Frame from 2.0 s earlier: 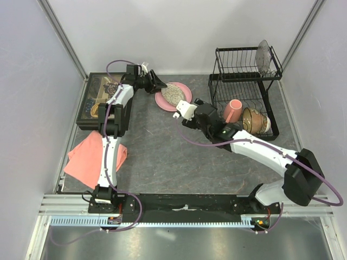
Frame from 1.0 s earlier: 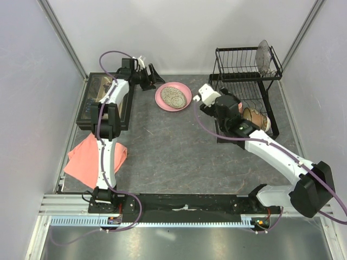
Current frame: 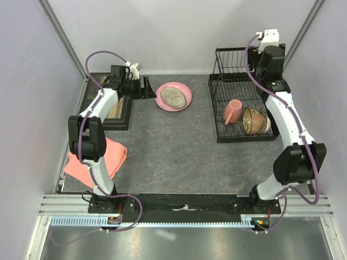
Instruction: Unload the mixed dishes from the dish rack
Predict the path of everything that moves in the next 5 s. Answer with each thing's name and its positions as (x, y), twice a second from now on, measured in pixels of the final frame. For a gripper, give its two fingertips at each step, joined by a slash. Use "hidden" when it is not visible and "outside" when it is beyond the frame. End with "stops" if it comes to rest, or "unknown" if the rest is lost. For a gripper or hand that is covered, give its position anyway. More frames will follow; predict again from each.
clear glass plate: hidden (263, 57) (263, 57) (262, 57) (263, 56) (266, 53) (268, 46) (259, 34) (211, 62) (198, 90) (183, 102)
robot's left gripper: (145, 97)/(156, 96) (146, 100)/(156, 100) (146, 100)/(156, 99) (146, 100)/(156, 99) (147, 100)/(156, 99) (147, 100)/(157, 100) (148, 100)/(157, 100) (148, 91)/(157, 91) (151, 77)/(159, 77) (157, 82)/(163, 80) (161, 84)/(167, 81)
robot's right gripper: (256, 59)/(274, 57) (267, 57)/(284, 57) (262, 57)/(273, 56) (260, 58)/(265, 57) (263, 56)/(265, 55) (264, 52)/(265, 52) (268, 44)/(269, 44) (258, 39)/(259, 39) (213, 70)/(214, 69) (191, 99)/(191, 98) (178, 114)/(178, 113)

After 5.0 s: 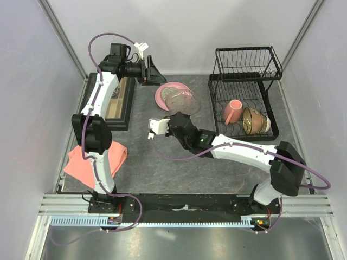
clear glass plate: (183, 102) (180, 104) (179, 104) (178, 103) (178, 101) (174, 96) stops
robot's left gripper: (161, 84)/(167, 81) (168, 92)/(174, 89) (171, 97)/(175, 96) (175, 98)/(175, 98) (173, 96)/(173, 96) (168, 91)/(168, 91) (166, 91)/(166, 91) (165, 89)/(165, 89) (165, 89)/(165, 89) (165, 91)/(168, 90) (163, 91)/(168, 89)
robot's right gripper: (178, 114)/(178, 113) (173, 117)/(173, 116) (173, 116)/(173, 115) (173, 115)/(174, 114) (173, 120)/(175, 108) (176, 119)/(178, 105) (191, 97)/(201, 83) (201, 93)/(214, 80) (202, 94)/(215, 81) (207, 96)/(220, 83) (209, 100)/(221, 87)

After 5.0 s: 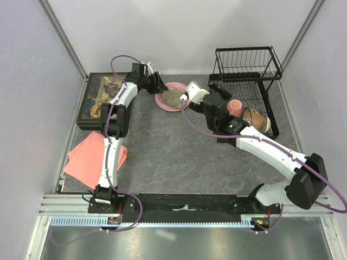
robot's left gripper: (163, 92)/(168, 90) (158, 85)/(167, 81) (153, 79)/(163, 76) (145, 96)/(157, 96) (142, 107)/(154, 109) (142, 110)/(154, 112) stops
robot's right gripper: (208, 99)/(221, 87) (220, 102)/(235, 91) (234, 107)/(251, 99) (243, 111)/(260, 107) (242, 116)/(257, 112) (234, 116)/(249, 111) (226, 114)/(239, 111) (224, 116)/(236, 113) (225, 116)/(236, 114) (227, 117)/(235, 115) (230, 116)/(238, 115)

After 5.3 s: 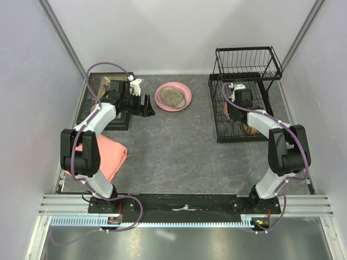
pink mug: (232, 109) (232, 108) (231, 107) (232, 104) (232, 102) (224, 97) (211, 85) (204, 82) (199, 85) (196, 88) (197, 89)
robot's left gripper: (143, 111)/(154, 113) (143, 111)/(154, 114) (143, 112)/(154, 114) (143, 112)/(154, 114) (144, 112)/(155, 114) (152, 107)/(160, 109) (165, 95)/(170, 99) (176, 86)/(181, 89) (184, 84)/(189, 86) (191, 89)/(193, 90) (193, 91)/(193, 91)
robot's right gripper: (230, 115)/(237, 115) (230, 117)/(236, 116) (231, 117)/(234, 116) (232, 118)/(234, 117) (234, 114)/(236, 114) (226, 110)/(227, 109) (209, 97)/(209, 97) (199, 97)/(200, 97) (194, 101)/(194, 100) (193, 102)/(193, 102) (192, 105)/(192, 104)

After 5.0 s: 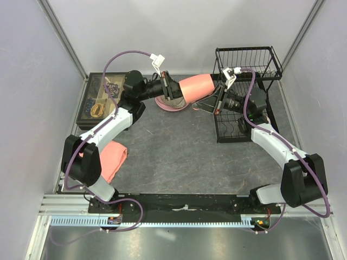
pink mug: (197, 89) (189, 88) (182, 87) (172, 87) (161, 93) (155, 105) (155, 112) (157, 115) (157, 119) stops
robot's left gripper: (193, 91)/(193, 91) (191, 93)/(191, 93) (182, 89)/(182, 89) (164, 82)/(164, 82) (154, 88)/(154, 88) (146, 102)/(147, 102) (151, 106)/(151, 107) (154, 112)/(154, 112) (154, 113)/(154, 114) (154, 113)/(156, 114) (153, 104)/(160, 108)
robot's right gripper: (192, 105)/(192, 104) (193, 107)/(194, 104) (194, 112)/(198, 105) (197, 113)/(202, 104) (197, 113)/(204, 104) (198, 114)/(205, 104) (199, 114)/(207, 104) (199, 115)/(207, 104) (199, 115)/(208, 104) (201, 114)/(210, 103) (209, 107)/(223, 98)

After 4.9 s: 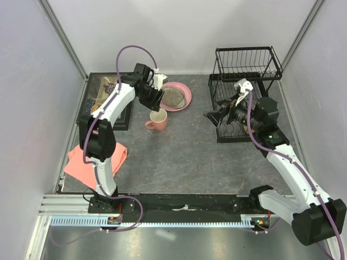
brown ceramic bowl: (253, 121) (253, 121) (253, 121) (253, 121) (253, 121) (254, 121) (254, 120) (256, 119) (254, 116) (251, 109) (233, 110)
robot's left gripper: (153, 107)/(159, 110) (154, 99)/(162, 104) (154, 108)/(162, 113) (153, 111)/(161, 117) (153, 113)/(161, 118) (154, 114)/(162, 120) (154, 116)/(162, 121) (155, 115)/(163, 120) (155, 116)/(163, 121) (156, 116)/(163, 121) (159, 113)/(166, 118)
robot's right gripper: (205, 112)/(216, 102) (228, 103)/(246, 99) (239, 114)/(256, 109) (245, 114)/(256, 109) (251, 111)/(255, 109) (253, 110)/(255, 108) (254, 109)/(255, 108) (257, 107)/(257, 107) (255, 104)/(255, 103) (255, 96)/(256, 96) (245, 95)/(245, 94)

